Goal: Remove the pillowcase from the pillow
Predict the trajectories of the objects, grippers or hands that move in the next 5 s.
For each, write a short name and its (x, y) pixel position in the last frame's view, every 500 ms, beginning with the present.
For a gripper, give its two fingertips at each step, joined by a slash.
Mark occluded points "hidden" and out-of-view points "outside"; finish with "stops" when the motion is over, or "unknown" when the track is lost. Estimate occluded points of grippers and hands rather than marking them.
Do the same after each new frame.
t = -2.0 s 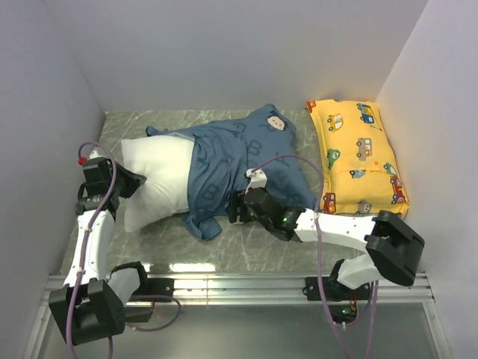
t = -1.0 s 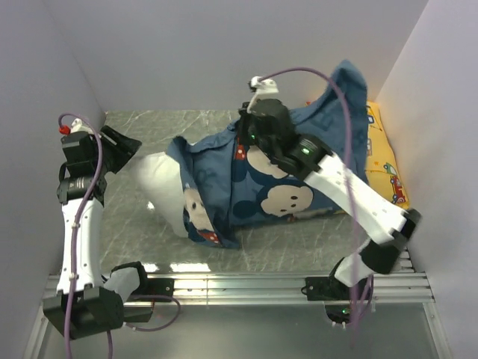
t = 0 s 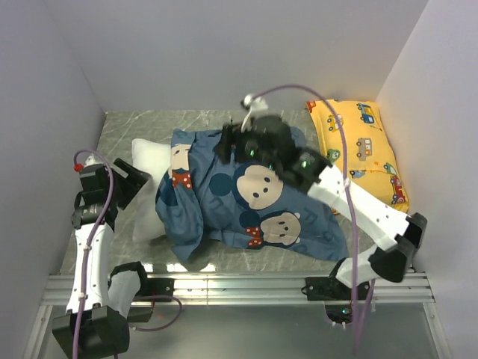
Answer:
white pillow: (211, 190) (209, 188) (205, 180) (198, 170) (191, 165) (185, 161) (184, 159) stops
blue cartoon-print pillowcase: (244, 194) (246, 192) (251, 186) (253, 179) (245, 176) (234, 172) (233, 171) (233, 171) (233, 170) (235, 165) (236, 157)
robot's left gripper: (135, 192)/(149, 175) (150, 192)/(158, 180) (146, 169)/(146, 169) (136, 158)/(140, 152) (134, 152)/(151, 137) (148, 199)/(162, 179) (157, 195)/(164, 176) (151, 192)/(158, 174) (156, 173)/(156, 173) (159, 171)/(159, 171) (157, 163)/(157, 163)
robot's right gripper: (214, 148)/(233, 143) (188, 214)/(199, 206) (250, 175)/(250, 175) (274, 176)/(274, 176) (256, 182)/(256, 182) (243, 175)/(243, 175) (245, 175)/(245, 175) (247, 175)/(247, 175) (246, 176)/(253, 176) (220, 199)/(235, 192) (195, 203)/(212, 193)

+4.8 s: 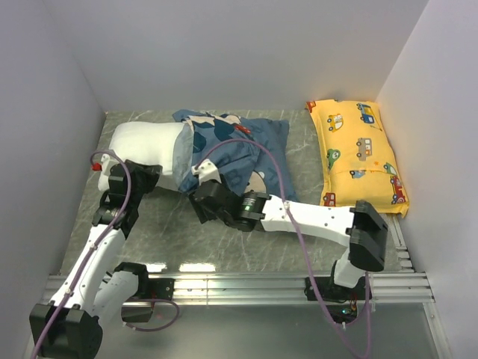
white pillow: (184, 156) (181, 157) (179, 158) (181, 157) (179, 157) (176, 169) (178, 175) (181, 168) (185, 146) stops
blue cartoon-print pillowcase: (236, 158) (235, 156) (235, 156) (237, 158) (242, 155) (241, 168) (234, 176) (230, 170) (222, 149) (227, 150) (226, 151)
robot's left gripper: (159, 166)/(159, 166) (157, 164)/(157, 164) (158, 163)/(158, 163) (155, 161)/(155, 161) (136, 163)/(136, 163) (120, 138)/(120, 138) (137, 143)/(142, 136) (130, 138)/(143, 123) (132, 149)/(145, 135) (142, 176)/(152, 159) (147, 175)/(155, 156)
robot's right gripper: (199, 207)/(216, 197) (192, 193)/(204, 185) (195, 192)/(207, 183) (218, 184)/(218, 184) (266, 169)/(266, 169) (272, 136)/(272, 136) (249, 141)/(261, 141) (254, 126)/(278, 127) (214, 156)/(237, 151) (192, 176)/(212, 170) (197, 173)/(197, 173)

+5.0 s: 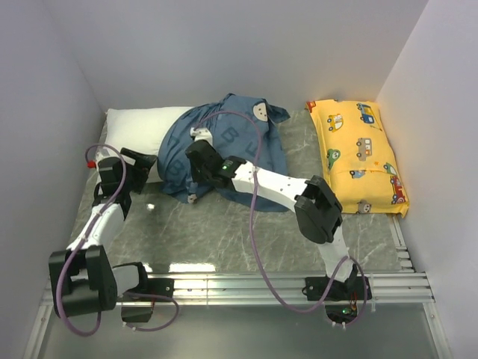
white pillow: (184, 148) (187, 147) (186, 148) (183, 152) (176, 158) (170, 161) (164, 157) (164, 161) (165, 162) stops
blue cartoon-print pillowcase: (226, 151) (228, 153) (242, 156) (246, 164) (243, 172) (241, 174) (240, 166) (268, 170) (294, 167) (299, 160) (294, 171)
robot's left gripper: (147, 175)/(155, 156) (153, 159)/(153, 159) (144, 159)/(144, 159) (132, 158)/(132, 158) (157, 160)/(174, 142) (178, 193)/(190, 173) (156, 172)/(156, 172) (142, 176)/(142, 176) (141, 173)/(141, 173) (148, 175)/(148, 175) (148, 177)/(148, 177)
robot's right gripper: (197, 173)/(197, 173) (226, 175)/(226, 175) (277, 159)/(277, 159) (283, 164)/(283, 164) (257, 192)/(257, 192) (256, 193)/(256, 193) (290, 174)/(290, 174) (312, 160)/(312, 160) (326, 121)/(326, 121) (308, 94)/(308, 94) (294, 184)/(294, 184)

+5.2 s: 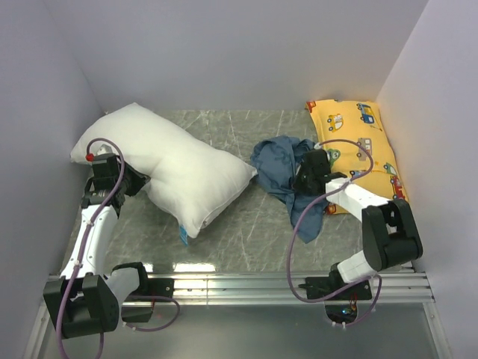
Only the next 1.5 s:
robot's left gripper: (148, 177)/(148, 177) (149, 164)/(161, 157) (166, 180)/(181, 178) (165, 191)/(182, 190)
robot's right gripper: (292, 186)/(293, 187) (296, 135)/(318, 143) (282, 178)/(304, 179) (283, 196)/(304, 196)

